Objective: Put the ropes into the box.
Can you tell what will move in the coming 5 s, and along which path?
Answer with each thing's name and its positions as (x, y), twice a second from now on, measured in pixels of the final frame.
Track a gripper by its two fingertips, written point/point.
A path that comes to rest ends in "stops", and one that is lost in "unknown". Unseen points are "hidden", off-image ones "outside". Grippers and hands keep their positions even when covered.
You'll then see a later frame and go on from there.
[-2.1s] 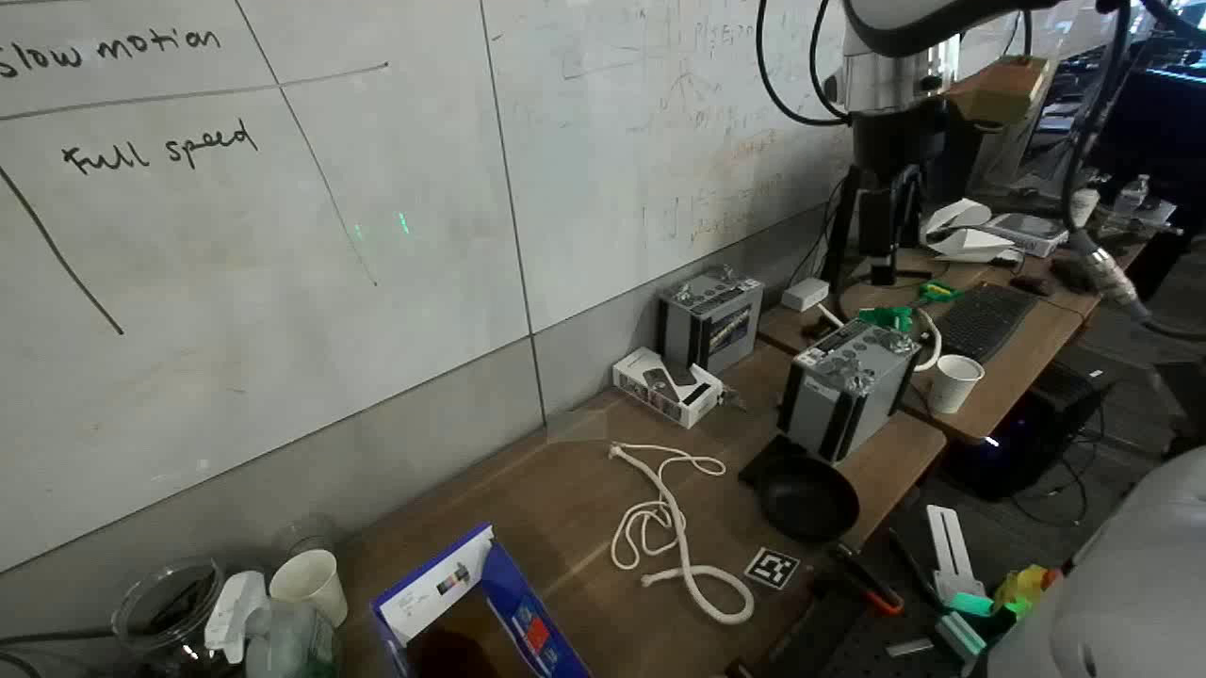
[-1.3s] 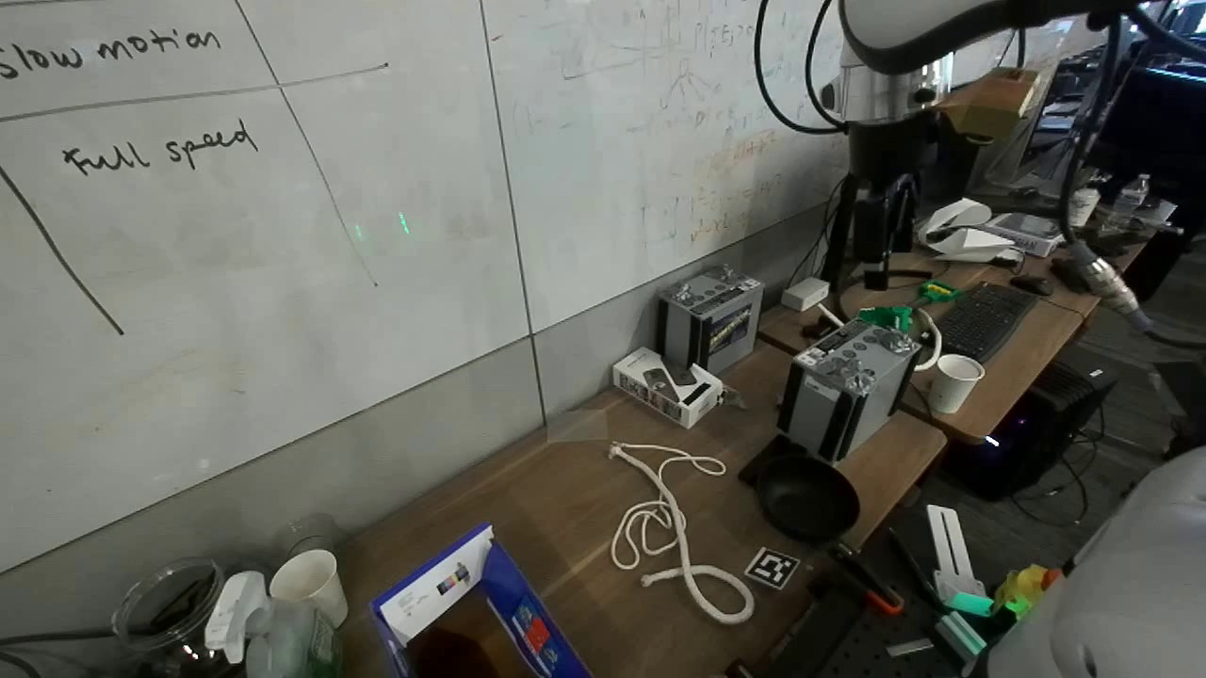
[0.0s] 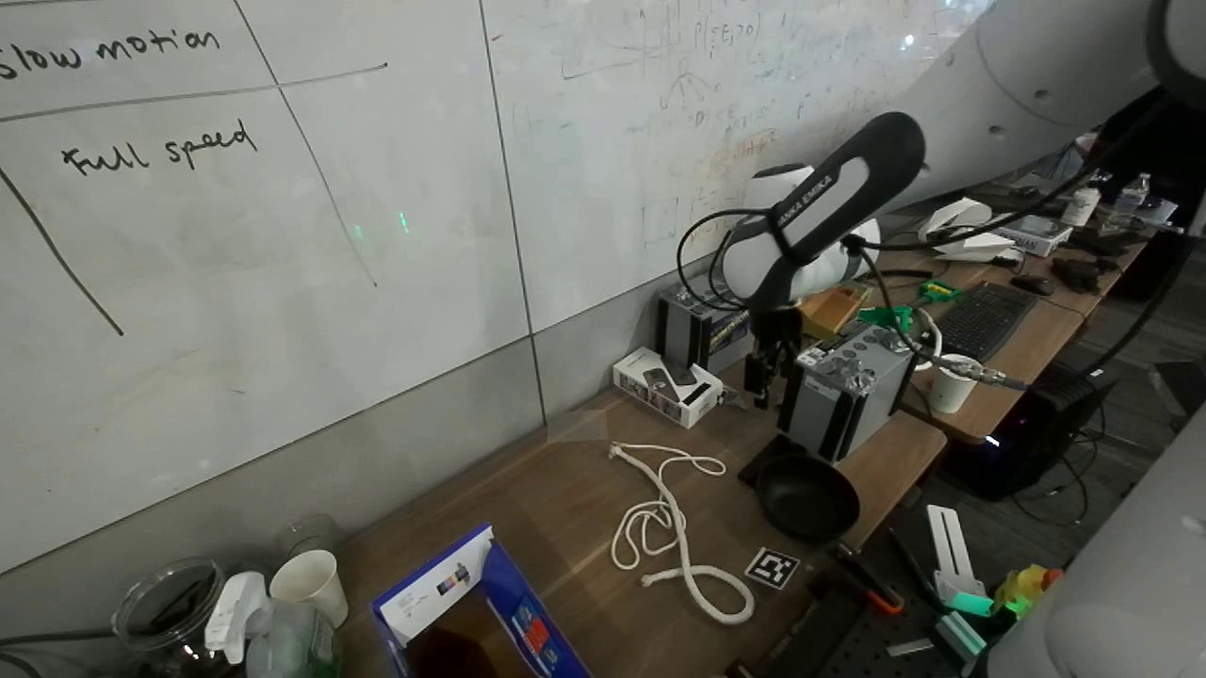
gripper: (787, 375)/(764, 404) (743, 417)/(722, 446) (712, 437)/(686, 466) (704, 463)/(672, 489) (689, 485)/(653, 508) (683, 496)/(647, 519) (677, 503)/(641, 526) (674, 501)/(639, 524) stops

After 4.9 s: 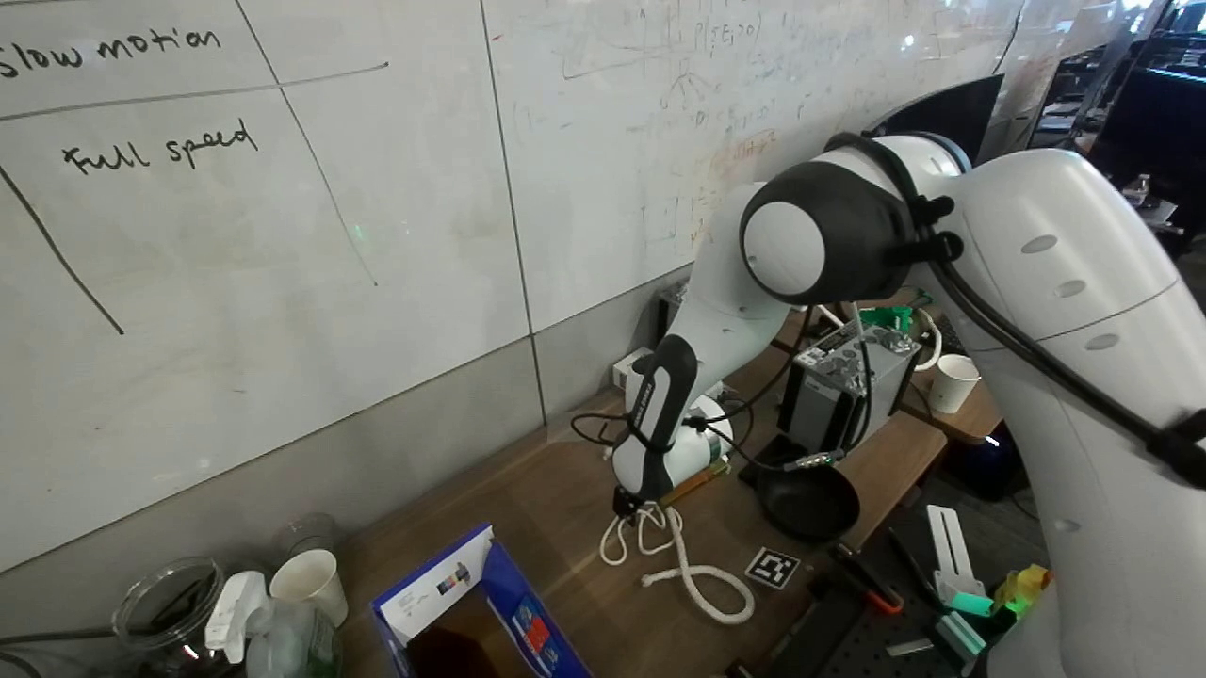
thin white rope: (654, 503) (654, 503) (654, 503) (653, 500) (653, 497) (652, 494) (645, 474) (617, 425) (581, 377) (542, 371) (501, 392)
thick white rope: (686, 544) (686, 544) (686, 544) (684, 545) (682, 546) (680, 546) (676, 523) (663, 462) (648, 457) (652, 552) (648, 559)
gripper: (668, 499)/(632, 522) (672, 499)/(637, 522) (673, 499)/(638, 522) (671, 496)/(637, 519) (667, 498)/(639, 516) (658, 498)/(650, 503) (656, 473)/(652, 476) (641, 405)/(638, 408) (602, 336)/(598, 339) (552, 294)/(547, 298) (520, 288)/(515, 294)

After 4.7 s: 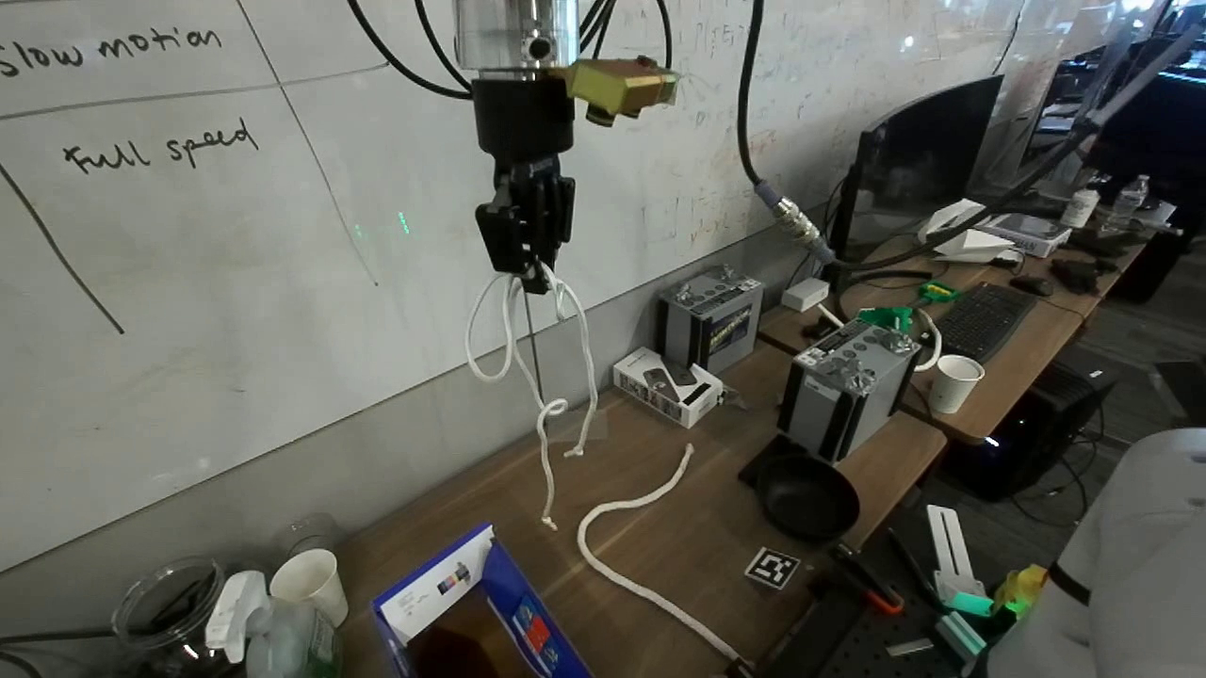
thin white rope: (531, 375) (475, 407) (454, 498) hidden hidden hidden hidden hidden hidden hidden hidden
gripper: (543, 290)/(538, 294) (491, 308)/(484, 315) (454, 409)/(447, 418) (452, 498)/(445, 507) (460, 516)/(453, 525) (475, 504)/(442, 543) (495, 462)/(438, 525) (578, 388)/(546, 436) (631, 381)/(605, 423) (663, 407)/(635, 444) (650, 435)/(616, 466)

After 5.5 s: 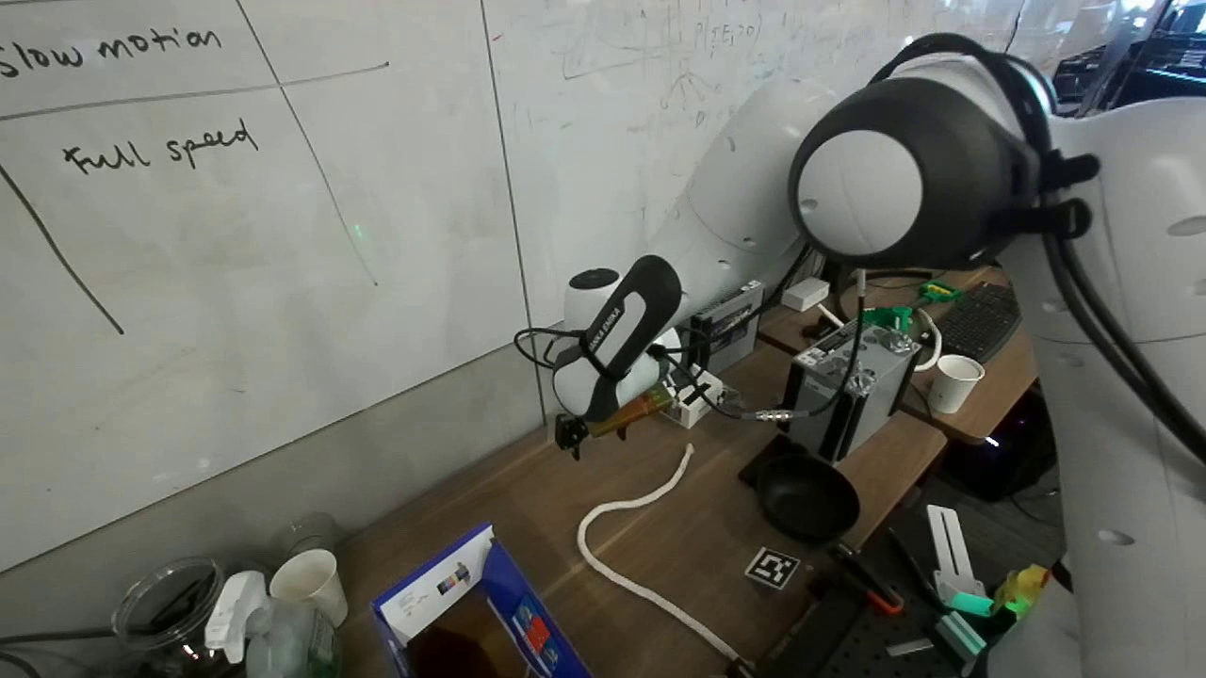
gripper: (620, 436)/(579, 456) (621, 437)/(578, 447) (616, 465)/(571, 471) (608, 472)/(562, 466) (620, 502)/(574, 494) (622, 531)/(574, 525) (618, 539)/(569, 537) (618, 538)/(571, 543) (613, 534)/(567, 544) stops

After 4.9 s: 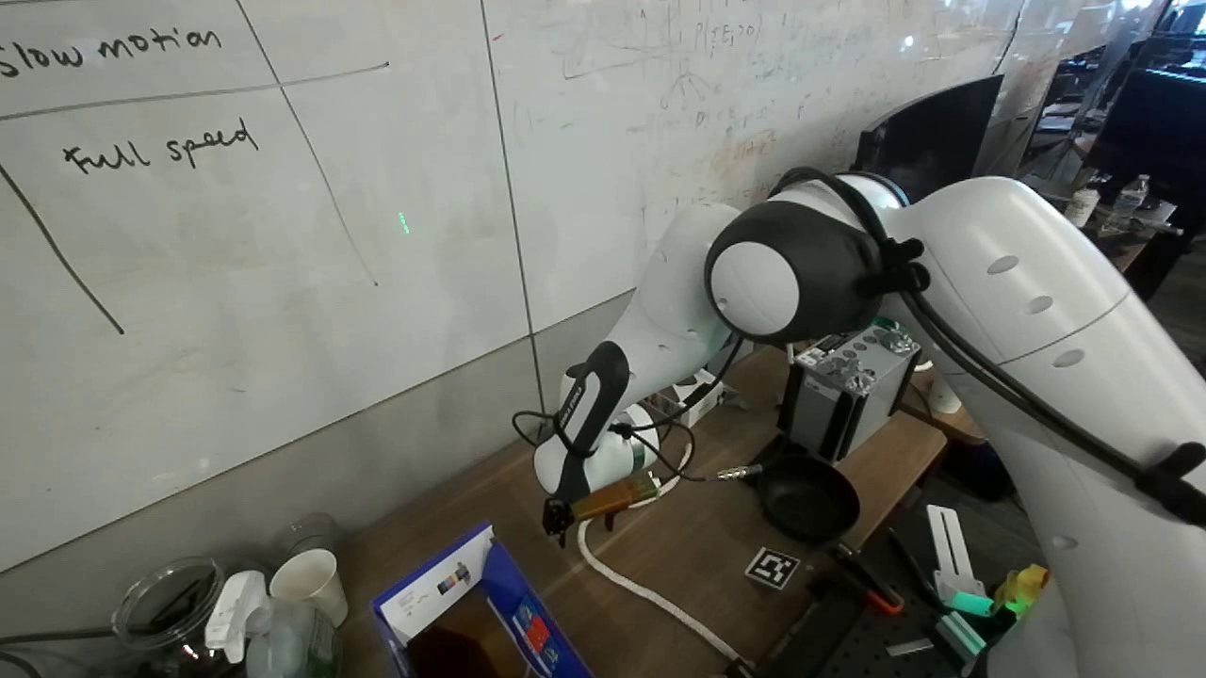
thick white rope: (648, 559) (650, 557) (651, 555) (652, 551) (653, 542) (633, 534) (571, 498) (507, 474) (450, 467) (432, 502) (417, 516)
gripper: (607, 527)/(564, 543) (603, 527)/(570, 541) (587, 530)/(578, 534) (598, 515)/(592, 518) (602, 496)/(597, 498) (585, 488)/(580, 489) (539, 437)/(533, 438) (482, 402)/(475, 403) (403, 395)/(393, 398) (352, 438)/(338, 444) (319, 447)/(303, 455)

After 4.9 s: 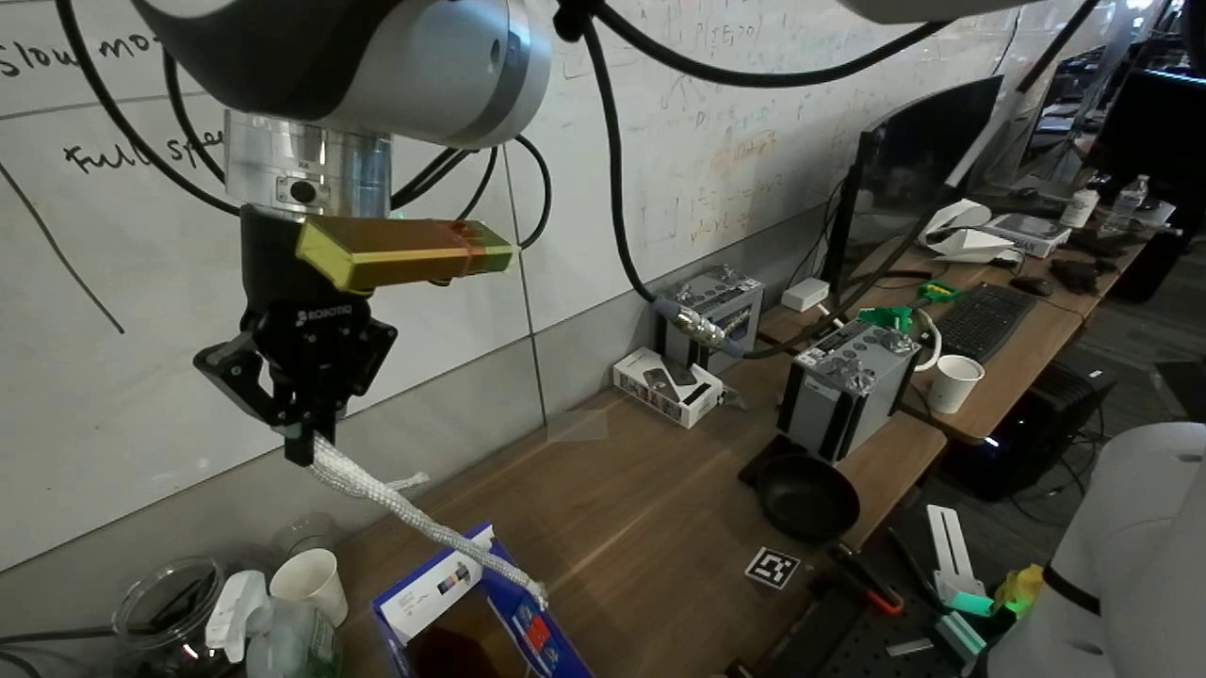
thick white rope: (420, 514) (394, 532) (423, 549) (454, 565) (484, 580) (479, 600) (464, 617) (469, 629) (488, 659) stops
gripper: (322, 449)/(306, 456) (317, 433)/(301, 440) (349, 451)/(334, 459) (398, 474)/(384, 482) (436, 506)/(425, 514) (437, 549)/(426, 559) (433, 576)/(423, 588) (439, 589)/(428, 603) (456, 563)/(414, 613) (516, 461)/(468, 516) (659, 327)/(629, 372)

